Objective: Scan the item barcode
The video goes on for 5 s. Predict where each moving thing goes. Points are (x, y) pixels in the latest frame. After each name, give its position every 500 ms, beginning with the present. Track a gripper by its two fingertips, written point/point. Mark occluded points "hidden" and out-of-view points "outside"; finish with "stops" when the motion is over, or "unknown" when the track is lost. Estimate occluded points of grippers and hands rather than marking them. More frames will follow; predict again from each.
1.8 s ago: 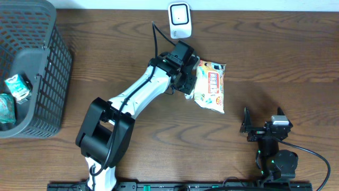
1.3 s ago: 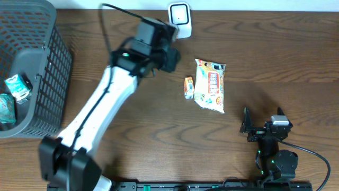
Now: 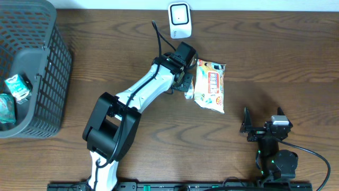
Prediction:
small orange tissue pack: (189, 88) (189, 88) (189, 88) (179, 89) (176, 90) (181, 90) (187, 89) (192, 88) stops
robot's left gripper: (180, 83)/(181, 84) (182, 78)/(183, 78) (201, 82)/(202, 83) (180, 81)/(181, 81) (162, 73)/(169, 73) (169, 90)/(176, 90) (185, 86)/(192, 86) (180, 79)/(187, 77) (142, 36)/(151, 34) (55, 19)/(67, 12) outside/(11, 45)

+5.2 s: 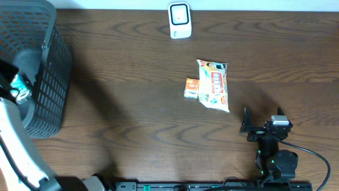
small teal tissue pack: (17, 86) hidden hidden hidden hidden hidden (39, 32) (129, 38) (170, 65) (176, 76) (179, 80)
robot's left gripper: outside/(4, 67) (5, 102)/(17, 90) (7, 92)/(18, 82) (16, 91)/(27, 82) (22, 89)/(22, 89) (4, 64)/(4, 63) (35, 29)/(36, 28) (139, 46)/(140, 46) (167, 65)/(168, 65) (171, 71)/(181, 70) (164, 61)/(181, 58)

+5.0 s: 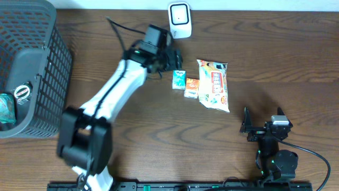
dark square packet with white ring logo: (23, 93) hidden (23, 93) (23, 93) (23, 93) (23, 93) (23, 93) (23, 93) (16, 63) (48, 23) (118, 34)
robot's left gripper: (164, 61)/(181, 58) (60, 19)/(81, 9) outside/(13, 51) (6, 85)/(25, 73) (11, 92)/(33, 79) (15, 98)/(37, 84) (21, 99)/(40, 84) (26, 96)/(37, 86) (13, 73)/(22, 60) (52, 28)/(63, 18) (113, 41)/(128, 37)

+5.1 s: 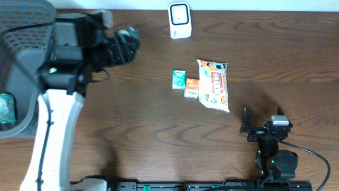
dark square packet with white ring logo: (129, 39) hidden (160, 75) stops
crinkled teal pouch: (6, 108) (6, 108) (6, 108) (6, 108) hidden hidden hidden hidden hidden (32, 16) (103, 35)
robot's left gripper: (121, 46)/(136, 43) (149, 69)/(163, 68) (150, 71)/(169, 70) (122, 40)/(144, 37) outside/(27, 39) outside/(17, 88) outside/(25, 102) (9, 117)/(15, 115) (15, 98)/(17, 97) (37, 30)/(40, 29) (111, 34)/(114, 34)

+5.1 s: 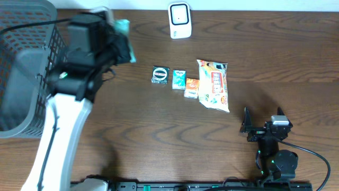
crinkled teal pouch: (123, 41) (132, 52) (141, 64) (144, 68) stops
robot's left gripper: (126, 43)/(128, 43) (138, 67)/(147, 65) (126, 65)/(145, 60) (73, 73)/(99, 59) (67, 85)/(93, 69) stops

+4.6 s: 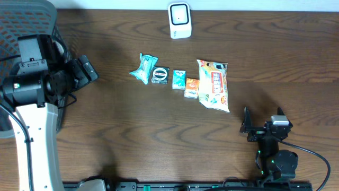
robot's right gripper: (247, 108)/(276, 108) (247, 108)/(276, 108) (247, 108)/(276, 108) (247, 107)/(276, 107) (229, 116)/(242, 108) (239, 120)/(253, 102) (237, 74)/(262, 65) (219, 69)/(239, 72) (203, 79)/(224, 84) (196, 79)/(217, 80) (196, 77)/(217, 77)

